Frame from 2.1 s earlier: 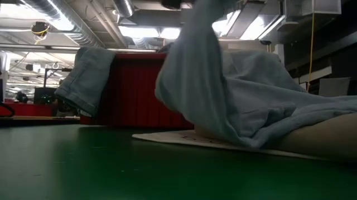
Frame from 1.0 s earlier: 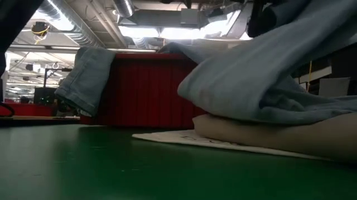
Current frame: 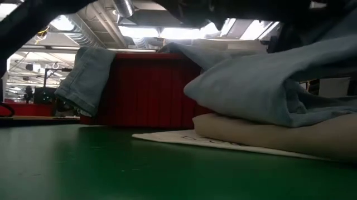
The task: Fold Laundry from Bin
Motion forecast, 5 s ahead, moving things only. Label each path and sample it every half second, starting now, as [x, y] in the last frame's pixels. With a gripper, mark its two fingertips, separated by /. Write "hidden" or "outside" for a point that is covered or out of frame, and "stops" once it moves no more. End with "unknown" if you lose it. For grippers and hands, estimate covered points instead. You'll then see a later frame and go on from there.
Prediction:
light blue jeans: [257, 82] [256, 85] [255, 87] [254, 90] stops
left gripper: [343, 39]/[347, 36] [340, 50]/[348, 45] [337, 60]/[348, 54] [335, 71]/[349, 62] [305, 15]/[324, 1] [264, 56]/[284, 48] [218, 97]/[240, 92] [246, 72]/[264, 64] [248, 69]/[265, 61] [223, 88]/[243, 80] [252, 54]/[272, 40]
right gripper: outside outside outside outside outside outside [321, 89]/[343, 88] [313, 81]/[338, 78] [308, 84]/[335, 80] [310, 93]/[335, 91] [313, 72]/[338, 67]

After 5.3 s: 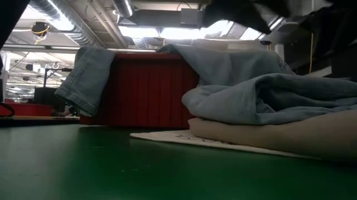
light blue jeans: [251, 89] [251, 89] [250, 90] [248, 94] [246, 96] [247, 96] [247, 94] [243, 94] [238, 93] stops
folded beige garment: [287, 135] [287, 135] [287, 135] [287, 136] [286, 137] [287, 138] [287, 137] [283, 135] [277, 134] [274, 134] [271, 133]
white cloth with black lettering: [235, 142] [235, 142] [235, 142] [235, 142] [233, 142] [232, 142] [232, 142] [226, 141] [220, 141] [217, 141] [215, 141]
left gripper: [270, 33]/[289, 17] [293, 44]/[319, 32] [285, 61]/[313, 51] [262, 105]/[286, 104] [251, 125]/[274, 129] [259, 121]/[282, 123] [275, 102]/[299, 100] [262, 101]/[283, 100] [238, 117]/[256, 120] [233, 126]/[245, 129] [232, 129]/[238, 131]
right gripper: [314, 60]/[340, 53] [320, 61]/[347, 56] [329, 66]/[352, 61] [342, 88]/[355, 85] [347, 103]/[356, 100] [348, 104]/[356, 101] [346, 104]/[356, 101] [345, 105]/[356, 102] [344, 106]/[355, 103] [345, 106]/[355, 103] [347, 106]/[355, 103]

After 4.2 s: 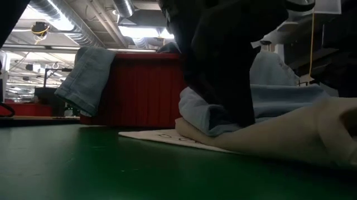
light blue jeans: [237, 93] [236, 93] [235, 93] [235, 93] [235, 93] [235, 93] [235, 93] [236, 92] [237, 88] [245, 64] [251, 44]
left gripper: [233, 123]/[250, 127] [232, 127]/[242, 130] [234, 129]/[238, 131] [235, 129]/[240, 131] [236, 129]/[240, 131] [237, 129]/[242, 131] [238, 129]/[242, 131] [239, 127]/[244, 128] [248, 112]/[252, 113] outside outside

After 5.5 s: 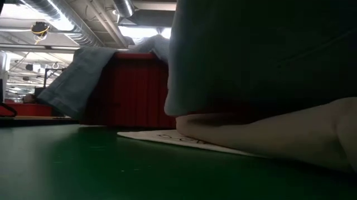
light blue jeans: [245, 62] [245, 64] [253, 98] [257, 111] [257, 111] [257, 111] [257, 111] [257, 111] [257, 111] [257, 110] [255, 108]
left gripper: outside outside outside outside outside [65, 33]/[73, 32] [62, 48]/[69, 48] [61, 70]/[66, 71] [68, 71]/[71, 71] [73, 67]/[76, 67] [73, 53]/[76, 52]
right gripper: outside outside outside outside outside [311, 19]/[315, 19] [311, 19]/[315, 19] [310, 19]/[314, 18] [306, 18]/[313, 17] [295, 21]/[312, 17] [281, 35]/[303, 28]

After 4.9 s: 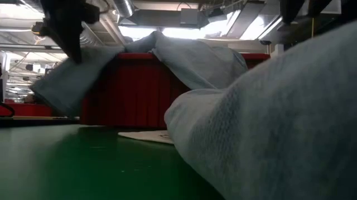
light blue jeans: [257, 110] [238, 106] [218, 103] [218, 108] [218, 110] [218, 111] [218, 108] [218, 105] [219, 107] [220, 114] [220, 116]
white cloth with black lettering: [217, 141] [222, 141] [229, 141] [251, 142] [250, 142] [249, 142] stops
right gripper: [287, 23]/[311, 17] [281, 68]/[305, 64] [282, 108]/[307, 108] [296, 114]/[318, 114] [294, 108]/[315, 107] [289, 104]/[308, 103] [269, 108]/[287, 107] [249, 112]/[266, 111] [229, 104]/[243, 104] [207, 76]/[217, 75] [180, 43]/[193, 43]

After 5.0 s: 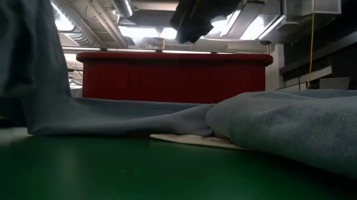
light blue jeans: [220, 116] [206, 109] [205, 109] [204, 109] [204, 108] [204, 108] [208, 109] [216, 110] [218, 111] stops
left gripper: outside outside outside outside outside outside outside outside [55, 23]/[67, 22] [37, 56]/[46, 55] [18, 89]/[26, 88]
right gripper: [180, 43]/[193, 43] outside outside outside [126, 22]/[138, 35] [121, 37]/[129, 43] [128, 24]/[132, 27] [147, 3]/[151, 5] [157, 11]/[161, 14] [165, 21]/[169, 25] [172, 32]/[176, 35]

